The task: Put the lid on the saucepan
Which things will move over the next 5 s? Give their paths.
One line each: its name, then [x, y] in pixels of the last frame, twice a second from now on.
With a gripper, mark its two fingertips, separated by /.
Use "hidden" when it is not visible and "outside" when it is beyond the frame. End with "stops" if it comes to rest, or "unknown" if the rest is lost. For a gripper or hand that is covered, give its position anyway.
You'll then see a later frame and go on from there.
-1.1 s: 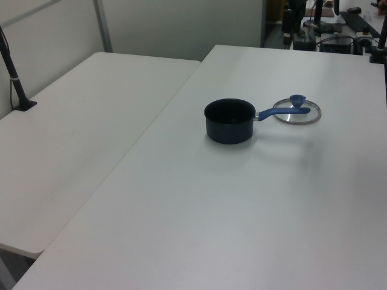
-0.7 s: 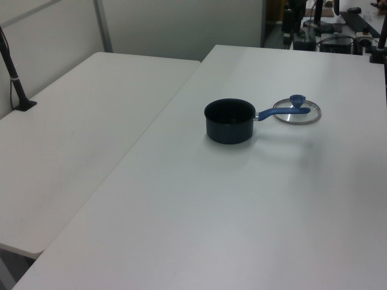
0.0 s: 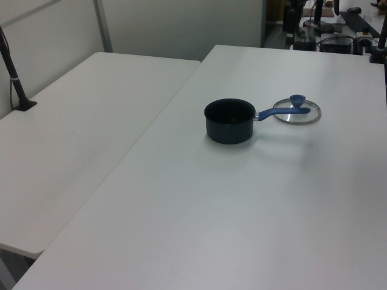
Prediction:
glass lid with blue knob: [297, 111] [297, 111] [297, 111] [297, 111] [298, 111] [292, 91] [277, 68] [247, 85] [234, 102] [230, 109] [229, 112]
gripper: [295, 33]/[290, 44] [312, 42]/[313, 54] [304, 73]/[298, 86] [298, 93]/[292, 107] [297, 99]/[293, 108] [301, 80]/[297, 89] [281, 56]/[271, 65] [253, 74]/[241, 81] [241, 91]/[228, 98] [235, 99]/[221, 106] [236, 100]/[220, 107]

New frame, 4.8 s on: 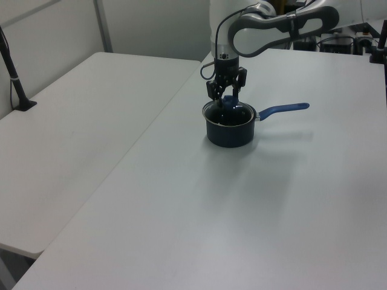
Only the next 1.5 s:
gripper: [235, 101]/[221, 107] [239, 95]/[218, 105] [261, 58]/[240, 67] [300, 31]/[282, 40]

